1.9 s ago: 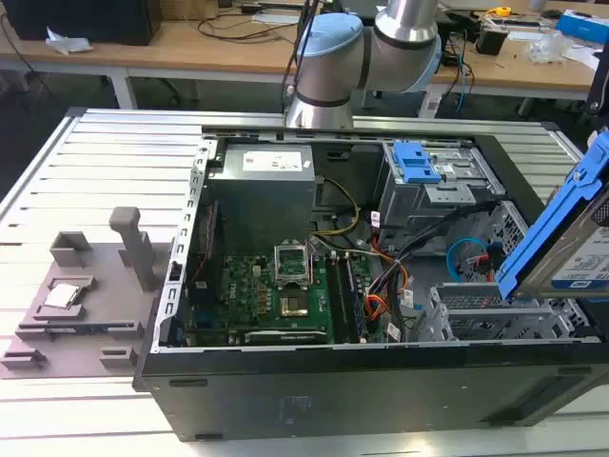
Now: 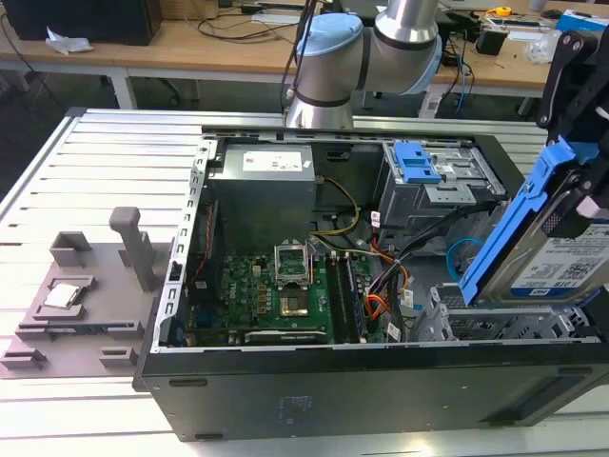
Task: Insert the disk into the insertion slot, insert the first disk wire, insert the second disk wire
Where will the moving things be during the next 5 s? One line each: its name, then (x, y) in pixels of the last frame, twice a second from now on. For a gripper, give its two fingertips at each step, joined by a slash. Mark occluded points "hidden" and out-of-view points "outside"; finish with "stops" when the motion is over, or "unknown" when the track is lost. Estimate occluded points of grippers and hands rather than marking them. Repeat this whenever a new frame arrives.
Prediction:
hard disk in blue caddy: (563, 232) (557, 236) (550, 235) (539, 236) (531, 242) (524, 248) (520, 255) (516, 262) (511, 270) (505, 279) (503, 282)
gripper: (535, 198)/(554, 226) (527, 205)/(545, 233) (519, 204)/(536, 232) (510, 203)/(525, 229) (502, 204)/(515, 228) (497, 214)/(510, 238) (493, 221)/(506, 245) (486, 232)/(498, 256) (481, 240)/(492, 264) (475, 249)/(486, 273) (473, 253)/(483, 277)

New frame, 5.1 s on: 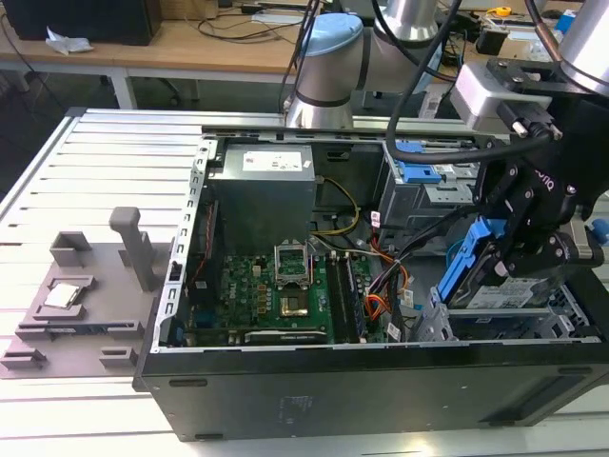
hard disk in blue caddy: (502, 283) (499, 288) (489, 306) (485, 313) stops
gripper: (473, 253)/(483, 277) (473, 254)/(483, 277) (472, 250)/(485, 280) (472, 250)/(485, 280) (476, 262)/(479, 269) (477, 265)/(477, 266) (482, 265)/(482, 266) (493, 265)/(493, 266) (489, 273)/(490, 273) (486, 277)/(487, 278) (486, 277)/(487, 278)

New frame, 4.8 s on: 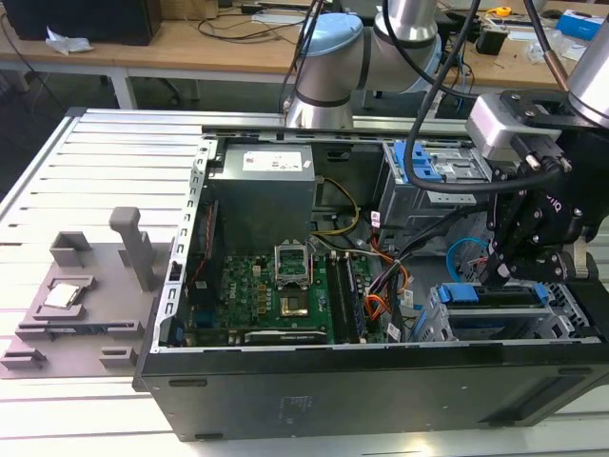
gripper: (486, 277)/(487, 278) (486, 277)/(487, 278) (485, 275)/(488, 281) (482, 267)/(491, 289) (488, 266)/(498, 288) (492, 261)/(502, 283) (495, 257)/(506, 279) (495, 256)/(506, 279) (492, 248)/(503, 270) (489, 242)/(499, 263) (488, 239)/(498, 259)

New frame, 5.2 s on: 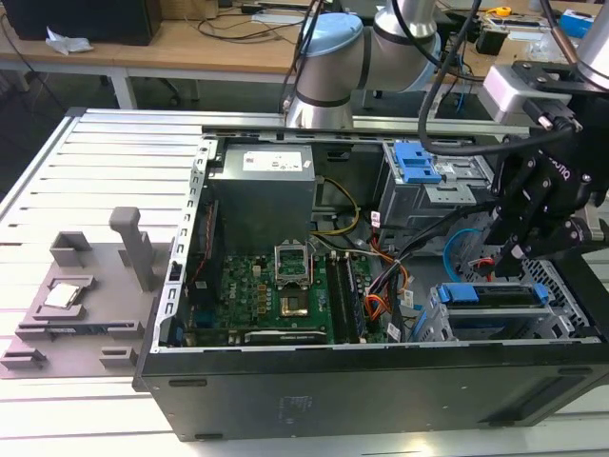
red and orange power cable with black connector: (488, 264) (489, 264) (489, 265) (488, 263) (487, 262) (488, 262) (489, 262) (495, 267) (500, 273) (505, 279) (506, 282)
gripper: (489, 239)/(500, 260) (493, 246)/(503, 267) (492, 251)/(502, 271) (492, 251)/(502, 272) (495, 259)/(498, 264) (495, 259)/(498, 264) (504, 259)/(506, 264) (508, 265)/(511, 270) (514, 277)/(517, 282) (519, 287)/(522, 292) (519, 293)/(522, 299)

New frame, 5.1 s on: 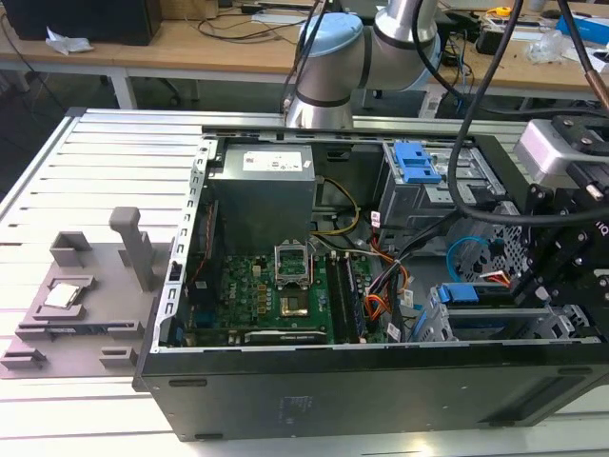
red and orange power cable with black connector: (506, 283) (502, 276) (499, 272) stops
gripper: (519, 293)/(522, 299) (515, 288)/(518, 294) (507, 275)/(510, 280) (507, 276)/(509, 281) (506, 277)/(508, 283) (505, 279)/(508, 284) (505, 281)/(508, 286) (504, 281)/(507, 287) (504, 277)/(510, 289) (514, 264)/(520, 276) (522, 260)/(522, 261)

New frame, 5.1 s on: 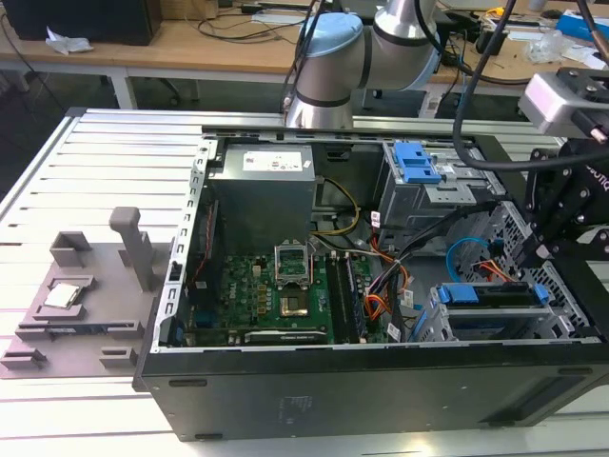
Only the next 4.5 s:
gripper: (523, 259)/(523, 259) (524, 258)/(524, 258) (524, 257)/(524, 258) (524, 257)/(524, 258) (524, 257)/(524, 258) (523, 255)/(525, 260) (519, 249)/(529, 265) (513, 241)/(522, 257) (502, 239)/(510, 256) (497, 240)/(505, 256)

